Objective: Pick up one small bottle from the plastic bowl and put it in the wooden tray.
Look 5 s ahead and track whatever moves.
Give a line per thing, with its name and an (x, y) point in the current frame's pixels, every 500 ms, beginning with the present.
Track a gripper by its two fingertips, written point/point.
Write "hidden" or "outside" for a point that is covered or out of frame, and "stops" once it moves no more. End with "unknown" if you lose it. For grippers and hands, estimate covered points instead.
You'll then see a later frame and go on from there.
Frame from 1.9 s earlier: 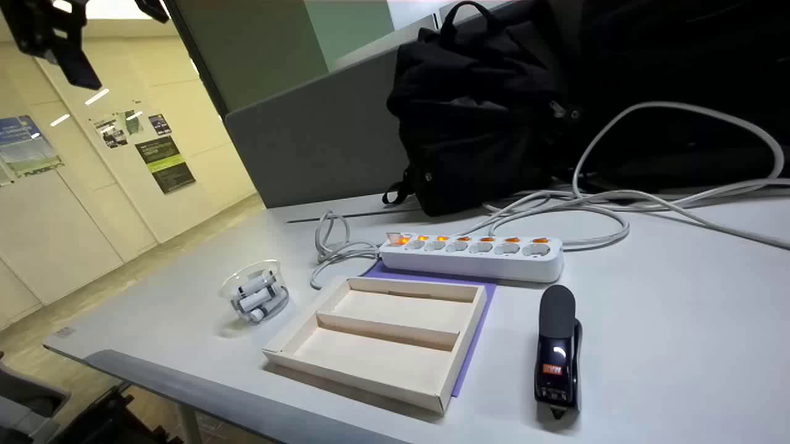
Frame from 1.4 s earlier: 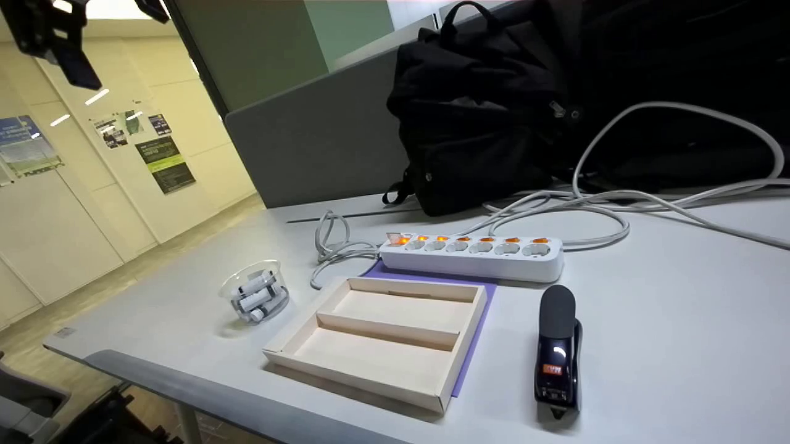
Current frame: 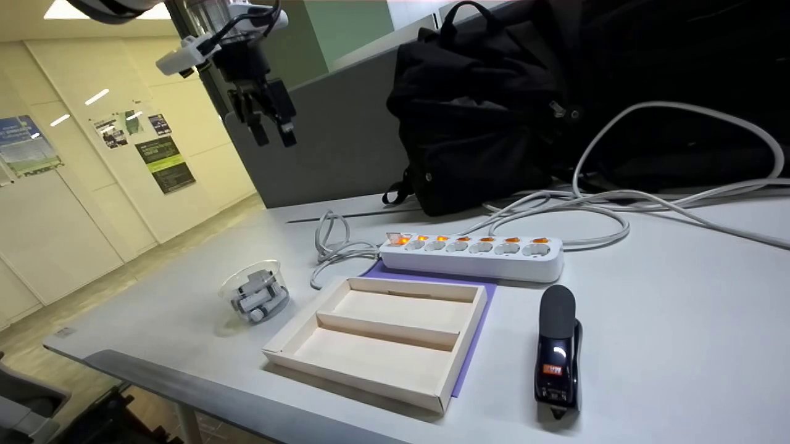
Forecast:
small white bottle with dark band: (255, 285) (255, 285) (255, 285) (255, 285) (255, 285) (255, 285) (250, 285) (244, 288) stops
gripper: (291, 145)/(266, 144) (291, 144)/(265, 143) (274, 192)/(248, 189) (271, 230)/(250, 219) (259, 262)/(240, 247) (263, 275)/(244, 260) (260, 278)/(248, 269) (256, 277)/(250, 273) (254, 280)/(233, 268) (259, 284)/(233, 270) (247, 287)/(232, 279)

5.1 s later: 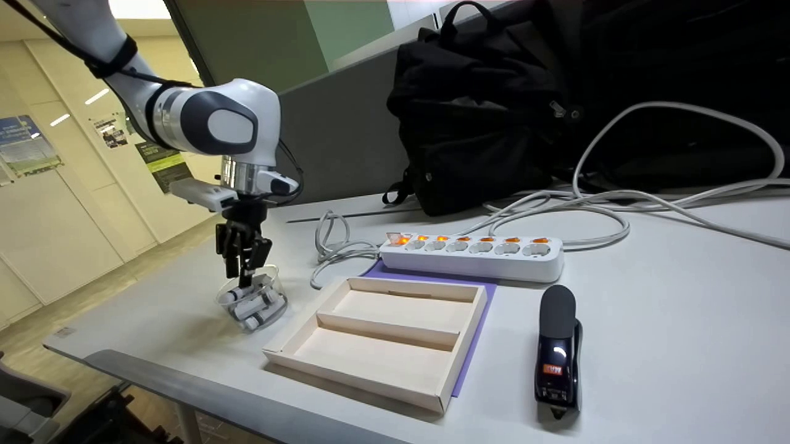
small white bottle with dark band: (241, 292) (241, 292) (239, 292) (241, 293) (243, 294) (243, 294) (242, 294) (242, 295) (239, 295) (238, 285) (243, 251)
gripper: (246, 286)/(233, 279) (248, 287)/(230, 279) (254, 287)/(221, 272) (268, 287)/(233, 276) (257, 294)/(240, 289) (253, 295)/(239, 291) (256, 302)/(224, 292) (252, 301)/(221, 292) (242, 302)/(230, 299) (243, 300)/(231, 296) (242, 252)/(229, 250)

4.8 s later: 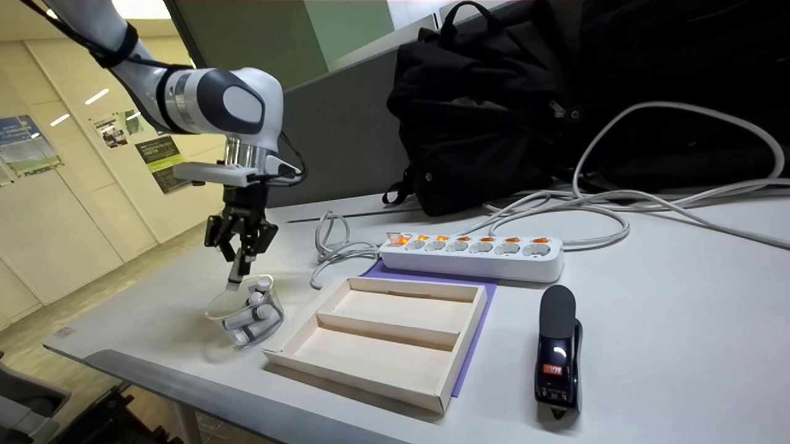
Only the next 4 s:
small white bottle with dark band: (237, 271) (254, 226) (300, 247) (311, 277) (307, 308) (303, 326) (305, 328) (312, 328) (326, 333)
gripper: (244, 275)/(231, 272) (260, 227)/(248, 225) (311, 250)/(298, 249) (319, 281)/(304, 281) (316, 311)/(300, 311) (312, 331)/(296, 330) (313, 336)/(296, 335) (319, 329)/(303, 329) (329, 326)/(292, 324)

